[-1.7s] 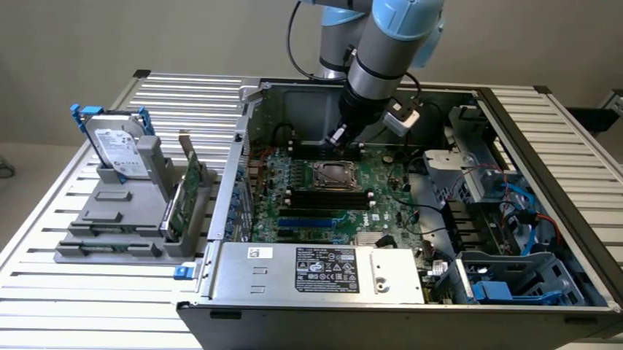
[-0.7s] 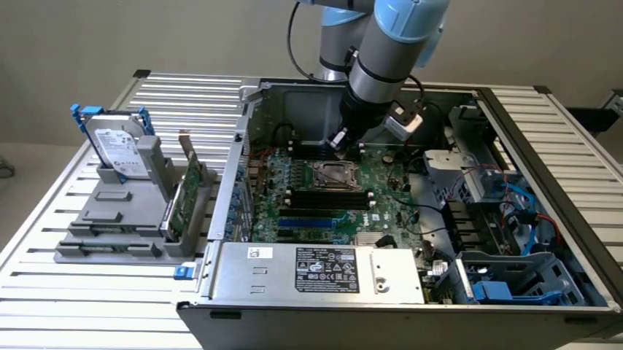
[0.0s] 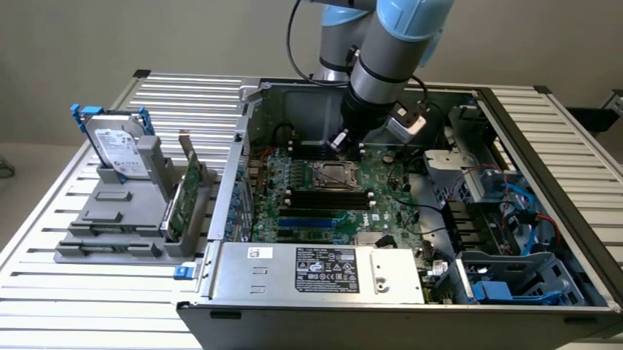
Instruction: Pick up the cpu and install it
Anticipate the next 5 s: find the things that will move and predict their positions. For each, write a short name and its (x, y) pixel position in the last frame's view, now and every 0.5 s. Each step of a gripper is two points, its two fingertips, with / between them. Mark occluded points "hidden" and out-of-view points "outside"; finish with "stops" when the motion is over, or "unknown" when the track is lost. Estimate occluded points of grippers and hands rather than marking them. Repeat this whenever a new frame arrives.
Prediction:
gripper: (342, 157)/(342, 156) (343, 158)/(344, 158) (343, 158)/(344, 158) (343, 158)/(344, 158) (343, 158)/(344, 158) (342, 158)/(343, 158) (336, 157)/(336, 157) (332, 158)/(332, 158) (327, 161)/(327, 160) stops

